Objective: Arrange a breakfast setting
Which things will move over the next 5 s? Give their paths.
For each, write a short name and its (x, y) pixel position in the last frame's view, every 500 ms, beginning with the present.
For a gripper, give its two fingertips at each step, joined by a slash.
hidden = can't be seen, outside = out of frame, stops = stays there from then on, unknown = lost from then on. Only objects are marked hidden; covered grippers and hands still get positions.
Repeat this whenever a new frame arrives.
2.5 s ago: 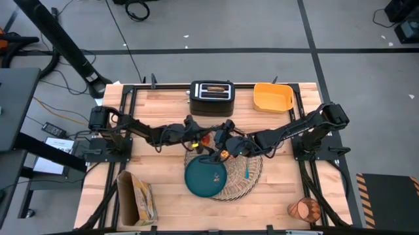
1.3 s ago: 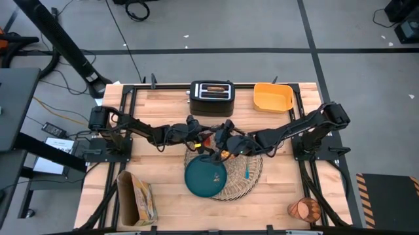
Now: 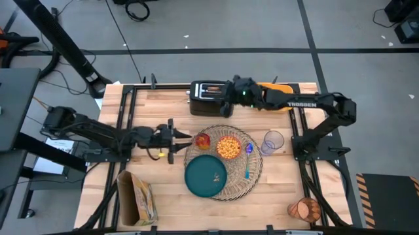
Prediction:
slice of toast: (216, 91) (216, 91) (216, 90) (216, 90) (214, 87) (211, 98) (209, 148) (206, 182) (206, 179) stops
robot's right gripper: (213, 100)/(217, 91) (215, 90)/(219, 84) (217, 91)/(219, 86) (219, 89)/(219, 89) (217, 83)/(217, 82) (216, 93)/(216, 92) (214, 147)/(214, 146) (208, 177)/(208, 177) (206, 172)/(206, 172) (205, 172)/(205, 170) (206, 170)/(206, 166)

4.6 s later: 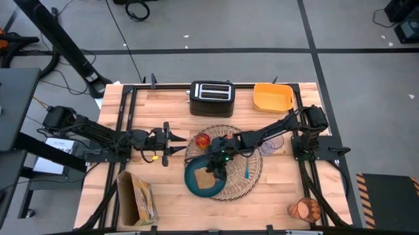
translucent purple cup: (272, 143) (272, 143) (272, 143) (272, 143) (272, 143) (274, 143) (278, 143) (283, 142) (287, 143) (290, 144) (290, 144)
robot's left gripper: (187, 141)/(187, 147) (187, 141)/(187, 147) (186, 146)/(185, 153) (185, 154)/(183, 161) stops
robot's right gripper: (206, 173)/(206, 170) (207, 167)/(207, 163) (215, 158)/(215, 153) (238, 145)/(239, 141) (247, 139)/(248, 135) (256, 140)/(257, 136) (265, 141)/(265, 137) (274, 140)/(275, 136) (277, 142)/(278, 138) (279, 145)/(280, 141) (267, 156)/(268, 152)

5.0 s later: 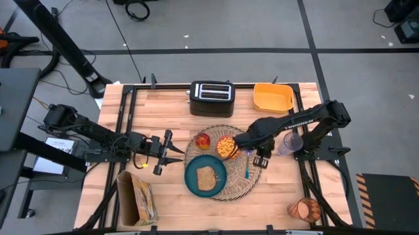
robot's left gripper: (185, 154)/(183, 161) (185, 154)/(183, 161) (186, 149)/(185, 156) (188, 139)/(187, 145) (188, 137)/(187, 144) (188, 137)/(187, 144) (188, 137)/(187, 144) (188, 141)/(187, 148) (187, 148)/(185, 155) stops
robot's right gripper: (267, 156)/(268, 152) (281, 188)/(284, 184) (297, 213)/(305, 208) (295, 215)/(304, 211) (293, 213)/(300, 210) (294, 211)/(294, 211) (293, 198)/(294, 197) (282, 177)/(282, 177) (267, 157)/(267, 157) (260, 138)/(260, 138) (260, 126)/(260, 126)

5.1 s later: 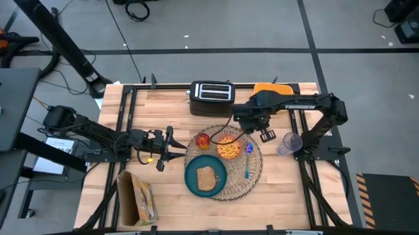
robot's right gripper: (259, 127)/(259, 127) (254, 131)/(254, 131) (249, 132)/(249, 132) (249, 134)/(248, 132) (247, 134)/(246, 132) (245, 133)/(244, 128) (248, 146)/(250, 142) (240, 164)/(244, 161) (247, 160)/(253, 157) (246, 160)/(250, 159) (248, 161)/(250, 160)

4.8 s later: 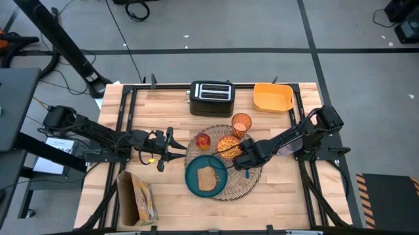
robot's left gripper: (187, 149)/(186, 156) (187, 149)/(186, 156) (187, 149)/(186, 156) (187, 149)/(186, 156) (187, 145)/(185, 151) (186, 144)/(185, 151) (186, 144)/(185, 151) (180, 146)/(178, 153) (174, 141)/(172, 147) (172, 145)/(169, 151) (169, 138)/(165, 144)
robot's right gripper: (247, 161)/(250, 160) (248, 161)/(251, 160) (246, 163)/(250, 160) (238, 158)/(239, 154) (244, 146)/(244, 142) (255, 128)/(254, 123) (270, 127)/(268, 122) (274, 134)/(273, 129) (271, 138)/(270, 133) (262, 144)/(261, 140) (262, 144)/(261, 140)

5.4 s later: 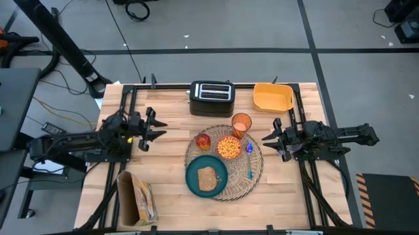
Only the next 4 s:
robot's left gripper: (168, 125)/(167, 131) (167, 125)/(167, 131) (163, 128)/(163, 135) (163, 133)/(163, 139) (164, 138)/(163, 144) stops

